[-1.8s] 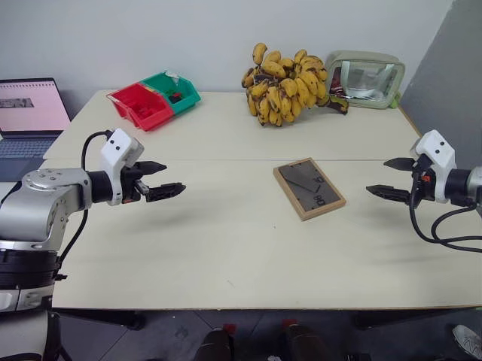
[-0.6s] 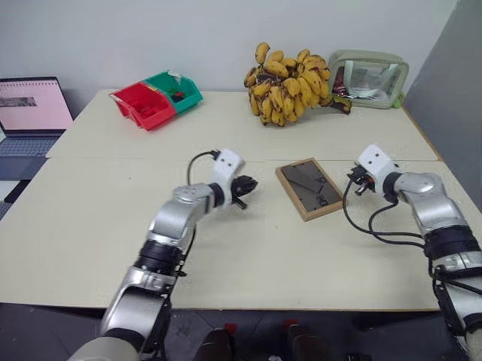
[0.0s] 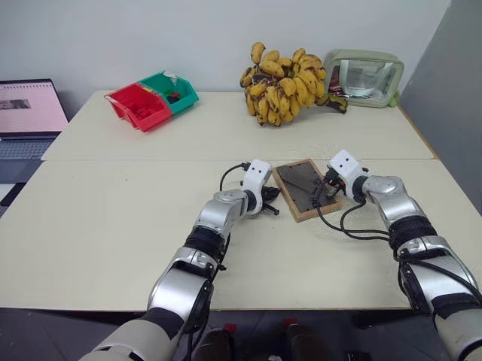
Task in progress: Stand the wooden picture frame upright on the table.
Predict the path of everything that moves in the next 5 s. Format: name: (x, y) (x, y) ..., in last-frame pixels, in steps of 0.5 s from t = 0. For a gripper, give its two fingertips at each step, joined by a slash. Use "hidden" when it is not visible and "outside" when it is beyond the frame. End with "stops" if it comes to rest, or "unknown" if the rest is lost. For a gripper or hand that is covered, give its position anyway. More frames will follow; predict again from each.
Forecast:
wooden picture frame: (307, 190) (269, 205) (241, 219) (232, 227) (236, 230) (241, 226) (239, 225) (237, 225) (237, 223) stops
left gripper: (279, 190)/(280, 192) (242, 202)/(244, 203) (218, 216)/(219, 218) (207, 223)/(209, 225) (206, 227)/(207, 229) (216, 220)/(217, 222) (203, 226)/(205, 228) (209, 232)/(212, 232) (222, 238)/(226, 235) (235, 244)/(240, 238) (239, 242)/(244, 238)
right gripper: (325, 180)/(323, 183) (292, 197)/(291, 199) (261, 213)/(260, 215) (256, 218)/(254, 220) (268, 216)/(267, 218) (269, 210)/(268, 212) (282, 210)/(281, 212) (279, 213)/(278, 216) (272, 218)/(270, 220) (264, 223)/(263, 225) (271, 222)/(269, 224)

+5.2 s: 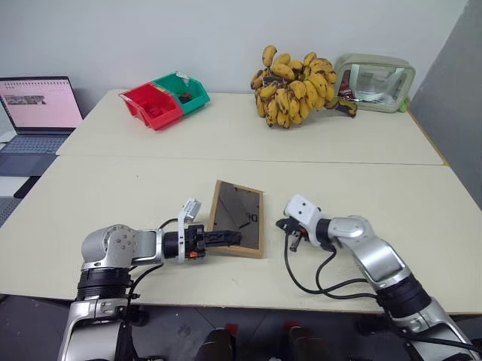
wooden picture frame: (236, 218) (248, 169) (247, 155) (246, 154) (250, 160) (256, 169) (264, 182) (268, 184) (273, 177) (251, 158) (231, 172)
left gripper: (238, 241)/(242, 237) (253, 200)/(256, 196) (252, 189)/(255, 186) (252, 190)/(255, 187) (254, 193)/(257, 190) (256, 198)/(260, 195) (253, 202)/(257, 197) (244, 192)/(248, 184) (220, 176)/(223, 166) (186, 178)/(213, 185) (189, 184)/(219, 196)
right gripper: (276, 222)/(275, 224) (299, 147)/(292, 156) (268, 129)/(255, 148) (252, 135)/(243, 160) (274, 140)/(266, 167) (310, 141)/(299, 173) (303, 146)/(297, 175) (296, 153)/(296, 176) (292, 157)/(295, 176) (261, 174)/(258, 183) (243, 194)/(236, 204)

